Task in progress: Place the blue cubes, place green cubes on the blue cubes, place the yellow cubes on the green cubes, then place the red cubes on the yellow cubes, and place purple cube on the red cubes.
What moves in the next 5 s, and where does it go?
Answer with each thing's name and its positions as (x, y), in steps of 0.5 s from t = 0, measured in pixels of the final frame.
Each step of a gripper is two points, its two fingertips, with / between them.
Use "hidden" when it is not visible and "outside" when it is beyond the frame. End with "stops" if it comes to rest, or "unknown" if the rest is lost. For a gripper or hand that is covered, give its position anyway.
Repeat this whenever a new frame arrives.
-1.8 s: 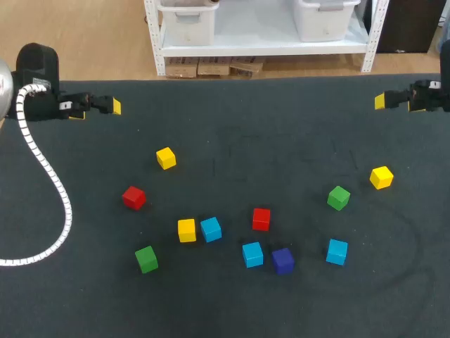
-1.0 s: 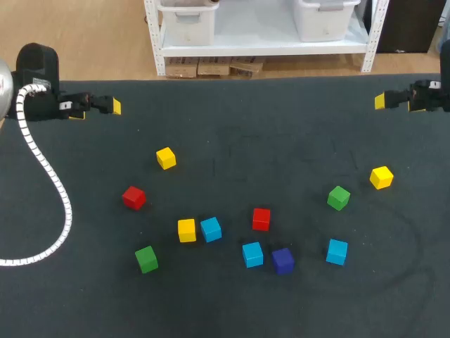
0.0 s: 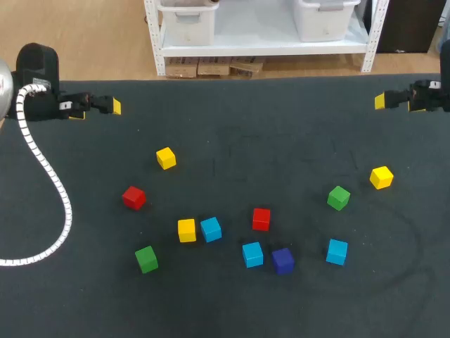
blue cube: (337, 252) (337, 252) (337, 252) (337, 252) (337, 252) (337, 252) (328, 231) (319, 210) (301, 189) (286, 168) (285, 159)
robot's right gripper: (378, 106)/(410, 108) (369, 119)/(399, 112) (345, 192)/(365, 166) (349, 250)/(353, 209) (345, 268)/(341, 230) (337, 261)/(334, 231) (338, 257)/(338, 244) (327, 223)/(321, 209) (304, 187)/(298, 176) (285, 170)/(282, 160) (287, 165)/(284, 156)

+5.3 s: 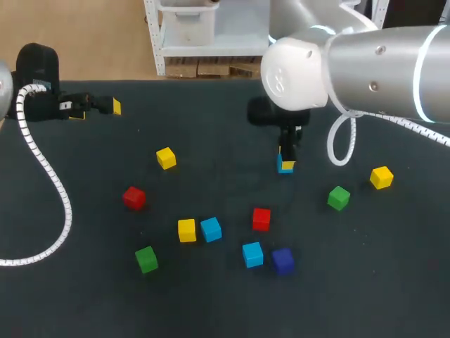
blue cube: (285, 163) (287, 162) (286, 163) (287, 164) (288, 168) (289, 172) (288, 176) stops
robot's right gripper: (287, 168)/(285, 159) (288, 173)/(284, 156) (289, 173)/(286, 149) (288, 168)/(287, 158) (289, 170)/(288, 161) (290, 176)/(288, 168) (290, 183)/(288, 168) (291, 169)/(291, 142) (302, 146)/(308, 119) (338, 109)/(354, 92) (367, 84)/(385, 70)

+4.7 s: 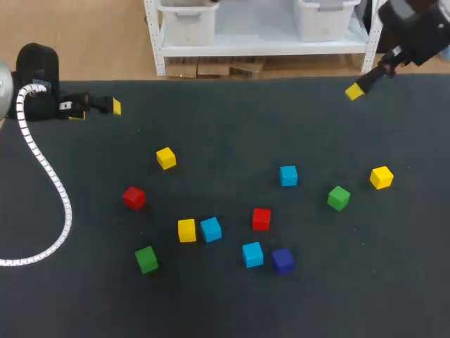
robot's right gripper: (351, 96)/(367, 82) (372, 84)/(389, 67) (374, 90)/(393, 72) (374, 90)/(393, 71) (346, 113)/(355, 81) (289, 183)/(282, 144) (282, 243)/(258, 206) (269, 257)/(247, 225) (261, 256)/(247, 224) (260, 269)/(247, 233) (258, 260)/(252, 242)

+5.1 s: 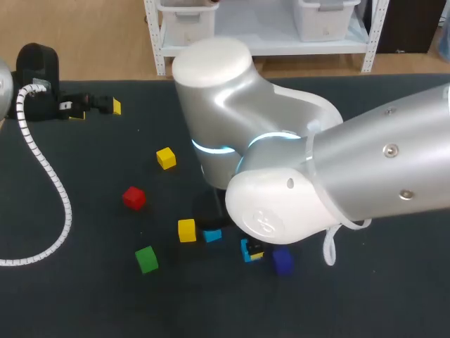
blue cube: (251, 249) (246, 214) (255, 200) (264, 185) (268, 179) (269, 179) (270, 179) stops
robot's right gripper: (256, 256)/(252, 243) (251, 220)/(247, 208) (258, 195)/(257, 184) (266, 184)/(265, 174) (274, 186)/(273, 176) (275, 184)/(274, 174) (274, 184)/(273, 175) (274, 182)/(273, 172) (274, 183)/(273, 171) (278, 174)/(278, 146) (290, 179)/(289, 151)

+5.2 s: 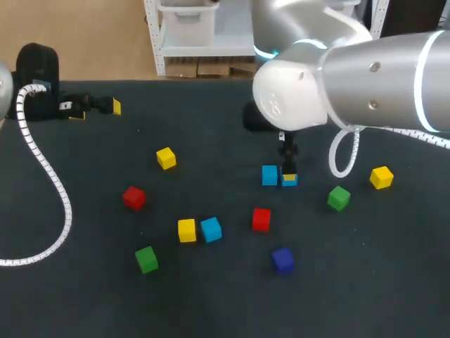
robot's right gripper: (290, 179)/(290, 151) (288, 180)/(288, 152) (286, 177)/(286, 150) (297, 158)/(298, 132) (324, 140)/(329, 113) (333, 135)/(340, 107) (331, 136)/(339, 108) (334, 126)/(347, 102) (355, 114)/(373, 90) stops

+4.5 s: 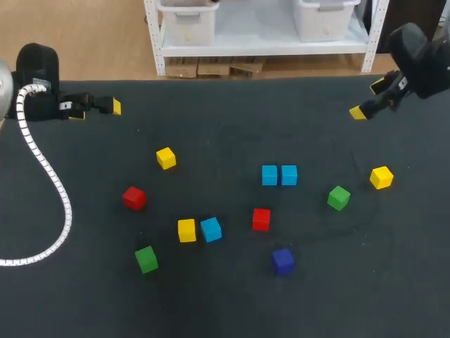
blue cube: (211, 230) (211, 230) (211, 230) (211, 230) (211, 230) (211, 230) (211, 230) (211, 230) (211, 227) (212, 209) (216, 181)
robot's left gripper: (83, 115)/(117, 111) (83, 115)/(117, 111) (99, 132)/(132, 137) (141, 150)/(172, 168) (171, 171)/(198, 197) (194, 191)/(217, 221) (200, 200)/(219, 232) (204, 213)/(217, 245) (205, 217)/(213, 237) (211, 197)/(213, 209) (216, 176)/(216, 188)

